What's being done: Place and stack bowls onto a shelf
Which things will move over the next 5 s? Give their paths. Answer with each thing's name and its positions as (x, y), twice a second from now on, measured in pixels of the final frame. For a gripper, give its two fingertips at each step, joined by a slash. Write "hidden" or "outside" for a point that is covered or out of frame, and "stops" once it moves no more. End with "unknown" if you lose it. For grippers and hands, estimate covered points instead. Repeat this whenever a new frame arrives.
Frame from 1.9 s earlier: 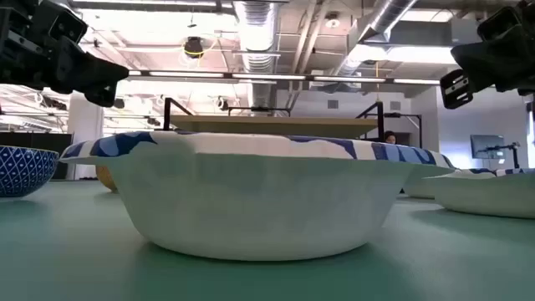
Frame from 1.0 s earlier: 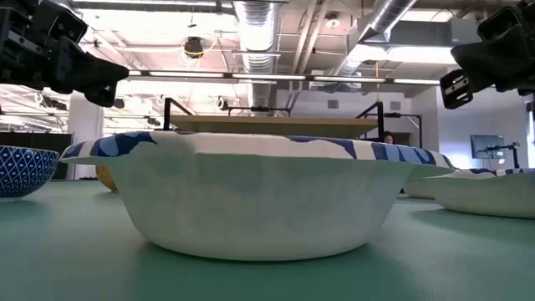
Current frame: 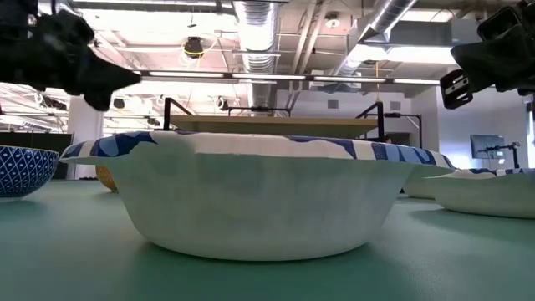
white paper bowl with blue rim: (435, 181) (435, 181) (435, 181) (435, 181) (435, 181) (435, 181) (435, 181) (432, 179) (427, 180) (423, 181) (410, 138)
robot's left gripper: (140, 82)/(140, 82) (144, 83)/(144, 83) (152, 76)/(152, 76) (156, 47)/(156, 47) (164, 77)/(166, 67) (171, 76)/(174, 67) (168, 84)/(172, 76) (168, 84)/(171, 76) (168, 81)/(172, 73) stops
robot's right gripper: (453, 56)/(450, 58) (434, 55)/(432, 57) (411, 65)/(411, 67) (400, 59)/(400, 61) (434, 104)/(447, 107) (460, 158)/(477, 155) (485, 185)/(504, 180) (457, 192)/(468, 192) (452, 174)/(470, 174) (448, 196)/(477, 199) (447, 166)/(448, 167)

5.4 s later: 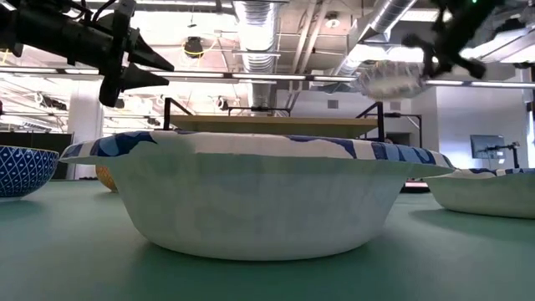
white paper bowl with blue rim: (393, 80) (350, 94) (322, 104) (319, 109) stops
white paper bowl with blue rim: (507, 192) (507, 192) (507, 192) (507, 192) (507, 192) (507, 192) (456, 146) (405, 100) (367, 66) (341, 52) (330, 63)
robot's left gripper: (169, 80)/(173, 68) (172, 73)/(175, 61) (189, 75)/(194, 64) (199, 56)/(203, 45) (198, 54)/(202, 43) (199, 52)/(203, 41) (220, 68)/(225, 57) (250, 55)/(257, 44) (284, 27)/(296, 11) (295, 28)/(305, 19) (292, 36)/(292, 36)
robot's right gripper: (416, 87)/(416, 87) (353, 94)/(354, 95) (341, 110)/(348, 114) (368, 67)/(382, 78) (449, 123)/(463, 131) (500, 179)/(511, 188) (490, 175)/(491, 175) (415, 100)/(415, 100) (378, 52)/(378, 52) (366, 33)/(366, 33) (364, 17)/(368, 21)

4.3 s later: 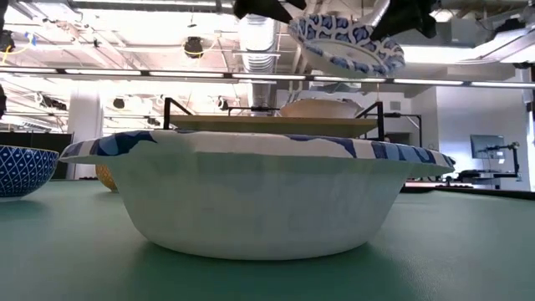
white paper bowl with blue rim: (346, 48) (334, 58) (322, 69) (322, 91) (321, 105) stops
white paper bowl with blue rim: hidden hidden hidden hidden hidden hidden hidden hidden (519, 130) (456, 46) (412, 48)
robot's left gripper: (291, 22)/(302, 10) (298, 28)/(299, 27) (281, 53)/(281, 53) (287, 82)/(291, 79) (278, 92)/(291, 82) (281, 51)/(295, 41) (255, 43)/(268, 37) (236, 38)/(247, 25) (232, 20)/outside (235, 11)/outside (236, 18)/outside
robot's right gripper: (370, 41)/(370, 41) (362, 25)/(363, 27) outside/(387, 8) (394, 24)/(405, 34) (409, 36)/(420, 46) (472, 105)/(476, 120) outside outside outside (472, 83)/(472, 84) (404, 59)/(404, 59)

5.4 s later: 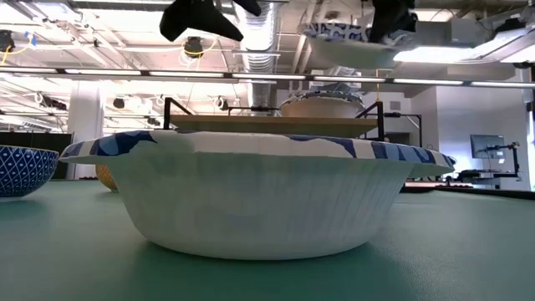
white paper bowl with blue rim: (357, 45) (326, 72) (327, 88) (328, 90) (324, 98) (324, 101) (320, 103) (319, 103) (319, 103) (319, 103) hidden
white paper bowl with blue rim: (257, 194) (257, 194) (257, 194) (257, 194) (257, 194) (257, 194) (257, 194) (257, 194) (257, 194) (257, 190) (254, 172)
robot's left gripper: (244, 37)/(259, 16) (246, 45)/(262, 25) (245, 44)/(261, 23) (245, 44)/(261, 22) (245, 49)/(262, 30) (242, 54)/(259, 36) (244, 52)/(260, 33) (246, 52)/(260, 34) (212, 74)/(221, 38) (154, 165)/(169, 147) (178, 211)/(188, 201)
robot's right gripper: (369, 49)/(369, 49) (347, 76)/(347, 76) (346, 89)/(347, 90) (348, 90)/(350, 91) (342, 79)/(351, 85) (347, 94)/(356, 100) (354, 84)/(364, 90) (352, 38)/(361, 51) (427, 21)/(437, 35) (402, 31)/(416, 49) (430, 30)/(441, 48)

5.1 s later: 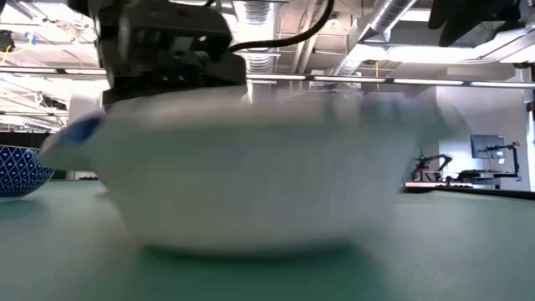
white paper bowl with blue rim: (253, 169) (294, 108) (335, 48) (327, 48) (318, 77) (320, 97) (320, 100) (322, 99) (325, 99) stops
black and white patterned ceramic bowl: hidden hidden (245, 178) (245, 178) (245, 178) (245, 178) (245, 178) (245, 178) (244, 178) (244, 178) (247, 139)
robot's left gripper: (183, 213)/(191, 206) (267, 91)/(267, 91) (297, 46)/(297, 45) (274, 56)/(284, 46) (231, 76)/(242, 71) (226, 86)/(238, 81) (221, 121)/(234, 117) (205, 144)/(219, 141) (216, 141)/(230, 137) (213, 174)/(222, 174) (221, 149)/(221, 149)
robot's right gripper: (431, 31)/(442, 49) (372, 9)/(379, 33) (357, 28)/(361, 46) (339, 63)/(340, 64) (334, 85)/(334, 86) (332, 96)/(340, 105) (327, 79)/(335, 90) (323, 121)/(330, 126) (324, 74)/(331, 81) (335, 40)/(342, 51) (337, 29)/(345, 43)

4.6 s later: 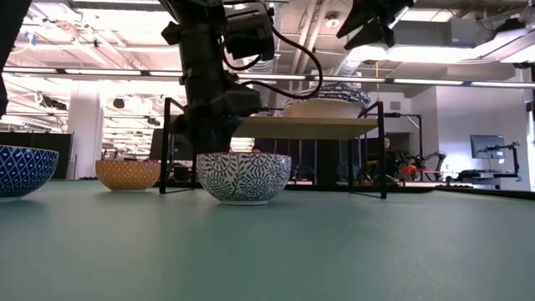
black and white patterned ceramic bowl: (244, 178) (248, 129) (252, 80) (247, 63) (227, 94) (226, 107) stops
robot's left gripper: (215, 174)/(220, 174) (229, 120)/(229, 120) (243, 49)/(243, 49) (219, 61)/(219, 61) (212, 89)/(212, 89) (210, 107)/(210, 107) (213, 90)/(220, 88) (193, 50)/(198, 45) (95, 43)/(87, 32) outside outside
robot's right gripper: (336, 37)/(343, 49) (342, 34)/(351, 47) (309, 11)/(316, 28) (289, 24)/(299, 37) (298, 10)/(307, 25) (298, 10)/(308, 25) (297, 15)/(308, 30) (268, 33)/(279, 53) (156, 26)/(176, 62) outside/(16, 49) outside

